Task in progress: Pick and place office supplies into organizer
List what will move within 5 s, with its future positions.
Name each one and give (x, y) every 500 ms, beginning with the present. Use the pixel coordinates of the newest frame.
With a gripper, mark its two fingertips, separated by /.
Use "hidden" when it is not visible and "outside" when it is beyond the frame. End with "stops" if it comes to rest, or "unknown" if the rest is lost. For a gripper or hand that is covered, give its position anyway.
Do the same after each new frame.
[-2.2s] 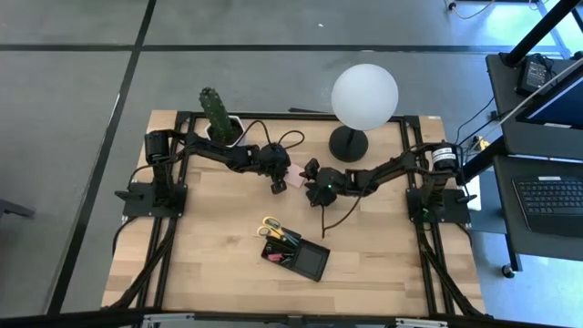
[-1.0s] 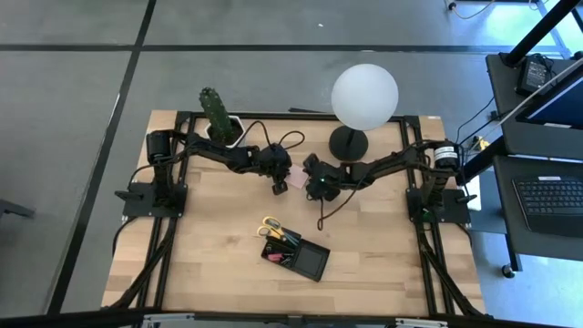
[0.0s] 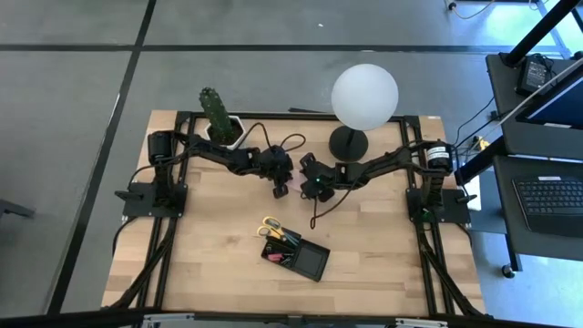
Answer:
black desk organizer: (295, 254) (295, 254) (295, 254) (295, 254) (295, 254) (295, 254) (295, 254) (297, 252) (298, 249) (299, 245) (300, 241)
robot's left gripper: (291, 177)/(292, 180) (290, 173)/(291, 175) (291, 166)/(292, 169) (286, 163)/(287, 166) (281, 166)/(281, 169) (272, 170)/(272, 173) (268, 172)/(268, 175) stops
robot's right gripper: (306, 181)/(302, 174) (304, 179)/(303, 176) (307, 172)/(307, 172) (325, 183)/(325, 183) (325, 218)/(325, 218) (324, 237)/(324, 237) (322, 259)/(322, 259) (322, 251)/(322, 251) (328, 234)/(328, 234) (325, 238)/(327, 236) (321, 248)/(326, 241)

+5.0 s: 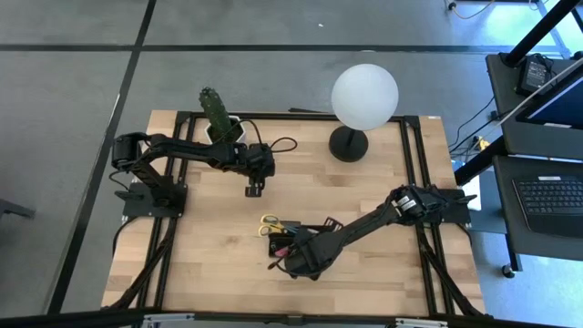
robot's left gripper: (267, 173)/(267, 176) (265, 173)/(264, 176) (266, 172)/(266, 175) (247, 178)/(247, 182) (230, 174)/(229, 178) (222, 173)/(222, 176) (217, 173)/(217, 177) (223, 176)/(223, 179) (227, 178)/(227, 181) (232, 180)/(232, 183) (232, 180)/(232, 183)
robot's right gripper: (321, 248)/(326, 241) (317, 255)/(322, 244) (307, 246)/(309, 232) (312, 230)/(312, 214) (315, 231)/(314, 214) (327, 220)/(325, 205) (351, 213)/(348, 200) (366, 212)/(362, 200) (373, 212)/(368, 199) stops

